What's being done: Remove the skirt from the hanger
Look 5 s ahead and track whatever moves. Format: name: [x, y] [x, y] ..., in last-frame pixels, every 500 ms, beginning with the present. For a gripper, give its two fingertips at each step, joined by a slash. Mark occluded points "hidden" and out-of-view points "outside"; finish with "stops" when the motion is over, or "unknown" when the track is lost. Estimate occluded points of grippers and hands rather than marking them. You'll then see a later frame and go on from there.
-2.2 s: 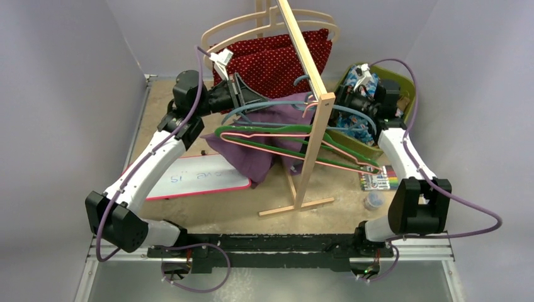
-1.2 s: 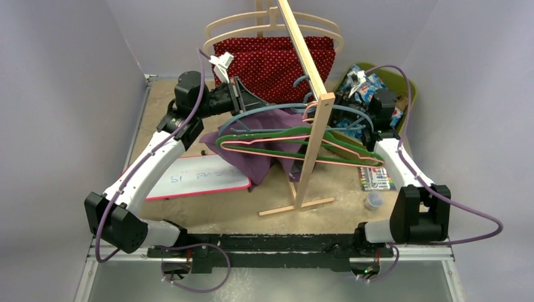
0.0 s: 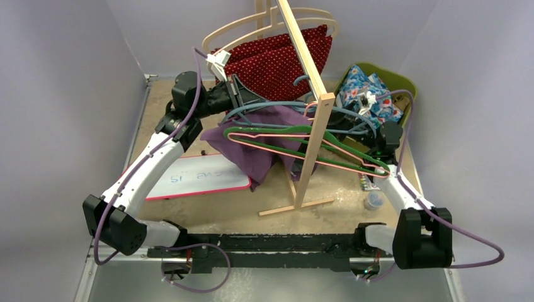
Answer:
purple skirt: [259, 141] [262, 139] [261, 139] [258, 139] [257, 137] [255, 138] [243, 141] [248, 145] [263, 151] [261, 153] [258, 154]
wooden hanger: hidden hidden [297, 144] [296, 144] [294, 142] [292, 139] [293, 113] [293, 94] [289, 86] [282, 94] [274, 105]
robot's left gripper: [269, 102]/[269, 101] [267, 100]/[267, 100] [242, 97]/[243, 97] [253, 90]/[254, 90] [234, 83]/[234, 83] [218, 90]/[219, 90] [195, 97]/[195, 97] [224, 88]/[225, 88] [258, 108]/[258, 108] [241, 109]/[249, 108] [208, 115]/[223, 112]
robot's right gripper: [310, 126]/[317, 116] [311, 113]/[312, 112] [317, 120]/[317, 120] [309, 132]/[309, 132] [309, 137]/[309, 137] [311, 141]/[311, 141] [328, 139]/[328, 139] [333, 125]/[333, 124] [332, 104]/[332, 104] [331, 95]/[331, 95] [321, 103]/[321, 102]

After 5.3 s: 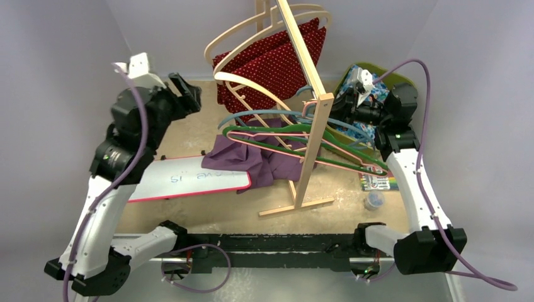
wooden hanger: [269, 113] [272, 125] [283, 136] [284, 138] [277, 140] [275, 140] [277, 148] [281, 148] [281, 148] [280, 148] [268, 138]
robot's left gripper: [176, 94]/[199, 89] [218, 68]/[243, 73] [237, 108]/[253, 116] [233, 114]/[252, 122] [240, 114]/[258, 120] [241, 110]/[258, 114] [247, 131]/[260, 139] [253, 138]/[261, 146] [253, 138]/[262, 147] [259, 144]/[260, 145] [244, 134]/[247, 136]
robot's right gripper: [314, 112]/[314, 112] [309, 117]/[309, 117] [306, 121]/[306, 120] [301, 118]/[301, 117] [299, 121]/[299, 121] [299, 121]/[299, 121] [299, 122]/[299, 121] [299, 121]/[299, 121] [299, 120]/[299, 120] [298, 115]/[298, 114] [306, 100]/[321, 86]

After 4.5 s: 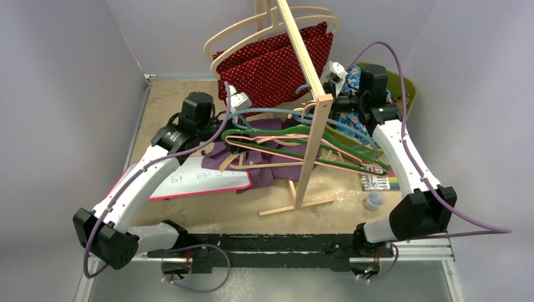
wooden hanger: [279, 148] [267, 137] [257, 133] [254, 121] [269, 96] [294, 82] [307, 81] [317, 83] [314, 84] stops
robot's left gripper: [258, 143]/[259, 145] [244, 134]/[247, 136] [235, 129]/[238, 130] [221, 125]/[224, 126] [236, 102]/[239, 104] [260, 82]/[262, 84] [275, 83]/[277, 85] [265, 87]/[267, 89] [261, 93]/[263, 96] stops
robot's right gripper: [298, 114]/[298, 114] [307, 97]/[325, 84] [347, 84]/[376, 83] [345, 92]/[373, 90] [344, 98]/[372, 94] [348, 112]/[377, 109] [348, 113]/[377, 110] [347, 113]/[376, 111] [347, 114]/[376, 112] [346, 115]/[374, 114] [350, 111]/[379, 109]

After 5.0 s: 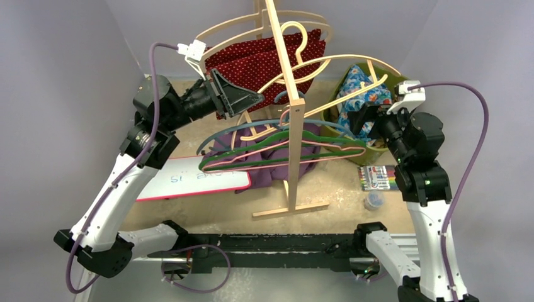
purple skirt: [262, 154] [262, 154] [262, 154] [262, 154] [262, 154] [262, 154] [262, 154] [265, 154] [275, 154] [285, 154] [298, 152]
wooden hanger: [312, 83] [310, 74] [306, 71] [297, 61] [280, 66] [271, 75] [276, 83] [279, 88] [277, 87] [276, 85] [277, 82]
robot's left gripper: [261, 94]/[262, 94] [262, 86]/[264, 85] [260, 80]/[261, 79] [252, 70]/[253, 68] [249, 86]/[252, 86] [244, 91]/[248, 92] [220, 92]/[231, 93] [205, 92]/[220, 92] [201, 92]/[217, 91] [197, 92]/[213, 91] [194, 93]/[211, 93]
robot's right gripper: [350, 111]/[379, 109] [349, 103]/[378, 101] [347, 94]/[376, 92] [346, 90]/[376, 87] [350, 104]/[379, 103] [334, 128]/[358, 130] [306, 149]/[322, 149] [292, 154]/[309, 154] [303, 153]/[303, 153] [339, 147]/[339, 147] [348, 131]/[348, 131]

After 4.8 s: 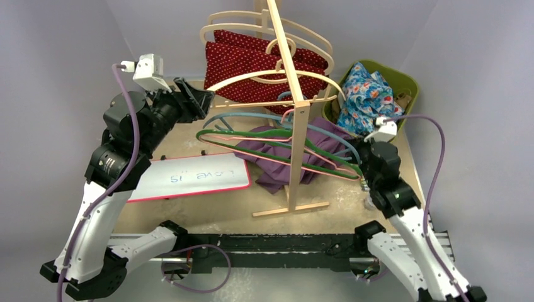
purple skirt: [292, 154] [323, 147] [372, 111] [384, 79] [374, 89] [369, 96] [370, 100] stops
robot's left gripper: [195, 93]/[211, 92] [190, 98]/[207, 97] [187, 98]/[204, 98] [178, 98]/[196, 97] [177, 97]/[194, 96] [180, 99]/[197, 98] [183, 100]/[200, 99] [183, 103]/[200, 102] [177, 106]/[194, 106] [180, 105]/[197, 103] [184, 104]/[202, 102]
robot's right gripper: [347, 140]/[347, 140] [371, 103]/[371, 103] [413, 56]/[413, 56] outside [398, 55]/[399, 55] [353, 109]/[353, 109] [352, 106]/[366, 112] [375, 59]/[401, 67] [352, 101]/[372, 108] [360, 84]/[384, 90] [331, 110]/[350, 114]

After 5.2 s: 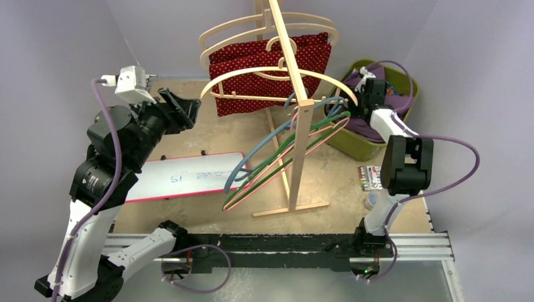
wooden hanger: [279, 83] [279, 82] [289, 86] [291, 88] [289, 88] [289, 87] [290, 87] [292, 88] [291, 89] [290, 91] [287, 94]
robot's left gripper: [180, 102]/[197, 100] [167, 101]/[190, 96] [163, 85]/[183, 78] [197, 44]/[227, 43] [217, 43]/[237, 47] [221, 40]/[239, 44] [232, 41]/[245, 44] [231, 65]/[239, 67] [227, 67]/[231, 69] [230, 66]/[231, 67] [236, 58]/[236, 58]
robot's right gripper: [332, 107]/[351, 111] [343, 89]/[365, 93] [337, 125]/[358, 127] [337, 131]/[358, 132] [336, 134]/[358, 136] stops

